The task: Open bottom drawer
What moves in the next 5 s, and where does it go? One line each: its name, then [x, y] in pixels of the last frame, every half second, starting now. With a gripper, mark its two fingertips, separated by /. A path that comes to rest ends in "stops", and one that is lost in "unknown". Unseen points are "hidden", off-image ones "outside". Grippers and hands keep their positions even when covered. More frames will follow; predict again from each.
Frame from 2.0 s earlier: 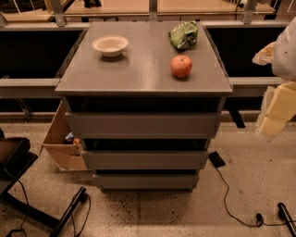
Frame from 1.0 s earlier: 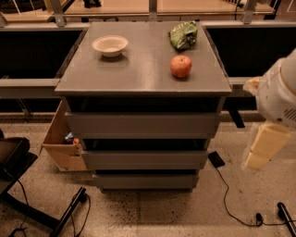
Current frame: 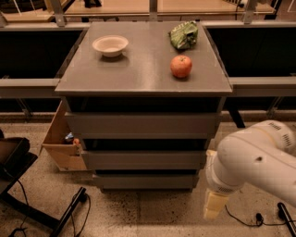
robot gripper with yellow fingers: [208, 153]/[209, 217] [202, 160]/[203, 220] [195, 164]/[197, 220] [179, 174]/[180, 227] [173, 175]/[174, 224] [170, 174]/[170, 220] [162, 176]/[160, 219] [159, 180]/[156, 221] [158, 178]/[156, 214] [159, 173]/[157, 206] [159, 171]/[157, 201]

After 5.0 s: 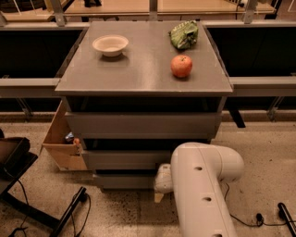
grey bottom drawer: [146, 181] [146, 183] [146, 185] [146, 186] [146, 186] [146, 186] [146, 187] [146, 187] [146, 189] [146, 194] [145, 197]
robot gripper with yellow fingers: [159, 171]/[157, 201] [160, 177]/[160, 194] [161, 180]/[161, 192] [161, 182]/[161, 193] [161, 182]/[161, 193] [161, 182]/[161, 196] [161, 180]/[160, 202] [162, 180]/[161, 212] [164, 189]/[163, 219] [164, 197]/[164, 213] [164, 201]/[165, 216]

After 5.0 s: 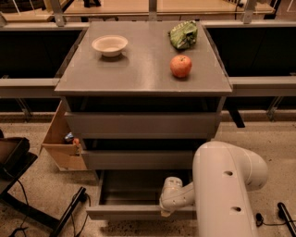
grey bottom drawer: [145, 197] [146, 199] [147, 202] [146, 204] [146, 205] stops
robot gripper with yellow fingers: [164, 201]/[165, 216] [166, 208]/[165, 222] [167, 213]/[166, 227] [168, 217]/[167, 231] [168, 218]/[167, 232] [168, 217]/[167, 235] [168, 216]/[167, 235] [169, 215]/[167, 235] [171, 219]/[169, 235] [172, 222]/[171, 235] [174, 224]/[172, 235]

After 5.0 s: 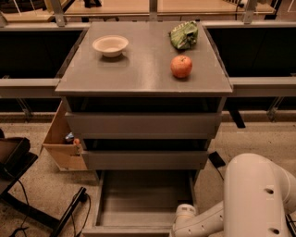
grey bottom drawer: [146, 207] [146, 208] [146, 209] [146, 210] [147, 212] [147, 213] stops
robot gripper with yellow fingers: [174, 224]/[172, 235] [174, 226]/[173, 235] [175, 228]/[173, 235] [175, 229]/[173, 235] [178, 231]/[176, 235] [181, 232]/[180, 235] stops

